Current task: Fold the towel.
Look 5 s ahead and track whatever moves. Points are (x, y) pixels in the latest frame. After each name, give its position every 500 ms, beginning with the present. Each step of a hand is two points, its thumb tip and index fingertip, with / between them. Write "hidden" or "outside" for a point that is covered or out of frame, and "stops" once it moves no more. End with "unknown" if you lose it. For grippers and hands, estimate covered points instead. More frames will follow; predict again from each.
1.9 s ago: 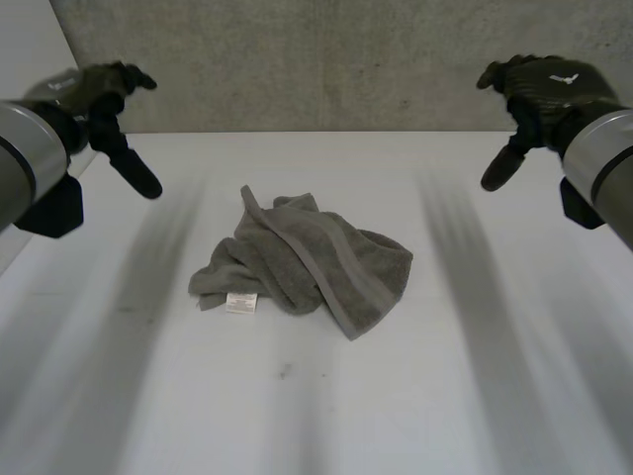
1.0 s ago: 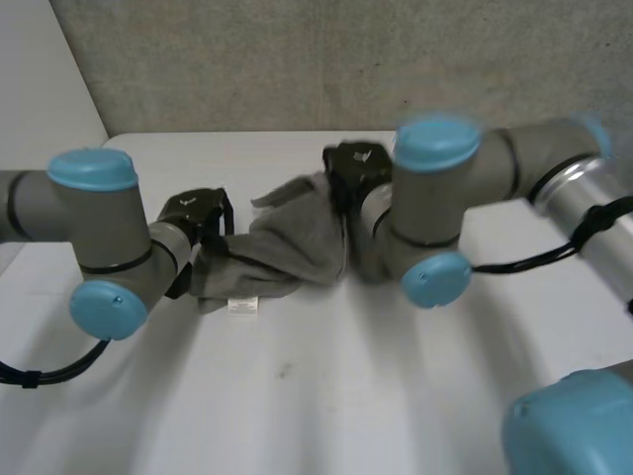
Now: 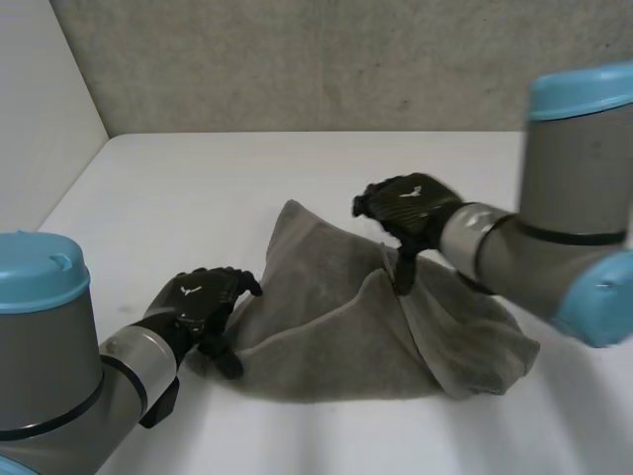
grey towel: (364, 323) (361, 321) (373, 139) (401, 168) (412, 158) (394, 184) (370, 227) (346, 270) (270, 90) (303, 239) (307, 268)
left robot hand: (234, 372)/(258, 292) (206, 380)/(224, 327) (203, 222)/(221, 174) (254, 196)/(263, 116) (317, 288)/(318, 208) (295, 306)/(300, 239) (252, 301)/(262, 248) (208, 296)/(225, 257) (171, 76)/(180, 54) (200, 247)/(213, 220) (200, 315)/(214, 263)
right robot hand: (403, 289)/(356, 211) (387, 294)/(356, 259) outside (431, 91)/(408, 53) outside outside outside (435, 241)/(405, 208) (415, 59)/(401, 41) (406, 248)/(378, 214) (449, 295)/(424, 257)

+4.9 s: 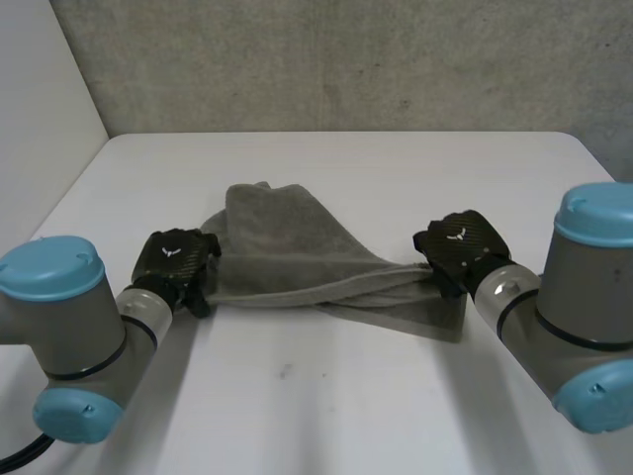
grey towel: (309, 267) (302, 272) (299, 274) (300, 273) (299, 273) (299, 274) (299, 273) (300, 272) (301, 272) (341, 217) (359, 235)
left robot hand: (202, 311)/(216, 259) (192, 332)/(207, 279) (189, 338)/(204, 292) (195, 319)/(209, 294) (191, 324)/(206, 300) (188, 339)/(204, 304) (193, 331)/(207, 298) (195, 319)/(209, 294) (198, 315)/(214, 290) (134, 197)/(151, 166) (147, 143)/(162, 118)
right robot hand: (448, 291)/(423, 253) (452, 310)/(428, 271) (453, 322)/(431, 281) (452, 323)/(429, 281) (452, 323)/(428, 280) (452, 323)/(428, 281) (452, 325)/(428, 283) (452, 326)/(428, 283) (452, 327)/(427, 285) (520, 183)/(488, 136) (493, 157)/(459, 124)

